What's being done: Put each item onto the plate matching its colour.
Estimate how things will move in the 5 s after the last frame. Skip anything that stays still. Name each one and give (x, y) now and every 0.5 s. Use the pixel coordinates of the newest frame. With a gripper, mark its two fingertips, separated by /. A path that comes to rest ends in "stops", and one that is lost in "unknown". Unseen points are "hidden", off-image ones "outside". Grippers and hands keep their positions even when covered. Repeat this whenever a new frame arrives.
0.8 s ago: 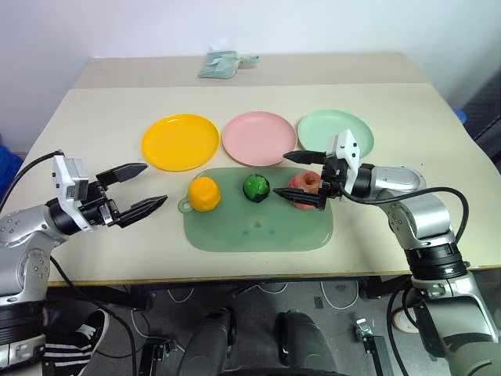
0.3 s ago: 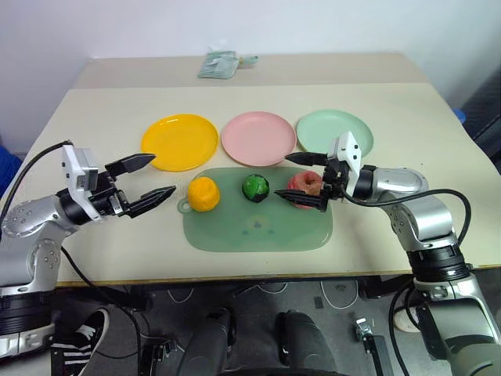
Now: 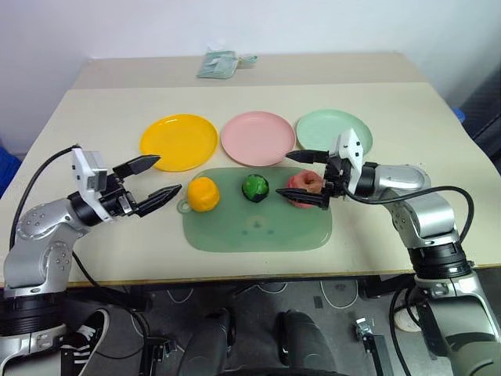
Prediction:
yellow bell pepper: (204, 194) (204, 194) (202, 194) (176, 155) (172, 132) (181, 134) stops
dark green round vegetable: (255, 188) (255, 188) (255, 188) (255, 188) (255, 188) (255, 188) (255, 188) (255, 188) (255, 186) (268, 145) (307, 125)
left gripper: (161, 157)/(182, 186) (190, 165)/(208, 192) (207, 173)/(221, 196) (175, 142)/(195, 151) (162, 116)/(188, 122) (177, 139)/(196, 159) (182, 165)/(196, 195) (180, 171)/(195, 203) (181, 172)/(196, 203) (183, 164)/(198, 195) (182, 152)/(201, 180)
right gripper: (285, 155)/(275, 190) (283, 155)/(274, 193) (282, 154)/(274, 194) (279, 125)/(261, 159) (277, 113)/(255, 145) (264, 135)/(246, 168) (254, 157)/(242, 190) (253, 166)/(244, 198) (254, 169)/(245, 195) (270, 132)/(257, 151) (308, 109)/(294, 120)

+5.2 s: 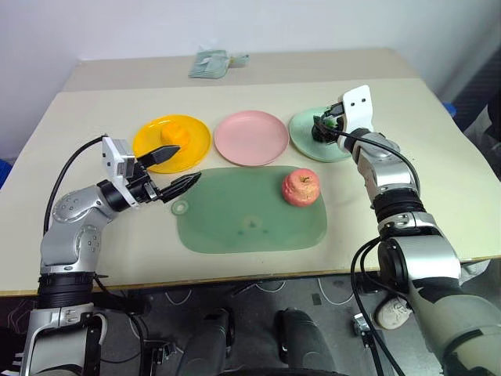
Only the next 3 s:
dark green round vegetable: (326, 130) (337, 134) stops
pinkish red apple: (306, 190) (306, 190) (306, 190) (285, 164) (261, 140) (260, 143) (260, 146)
left gripper: (181, 147)/(202, 173) (190, 169)/(203, 201) (209, 179)/(221, 211) (196, 167)/(214, 196) (183, 157)/(208, 177) (191, 162)/(213, 185) (199, 168)/(218, 194)
right gripper: (326, 110)/(313, 117) (309, 137)/(293, 161) (305, 170)/(293, 197) (292, 145)/(272, 169) (263, 128)/(247, 143) (277, 139)/(260, 162) (286, 150)/(268, 179)

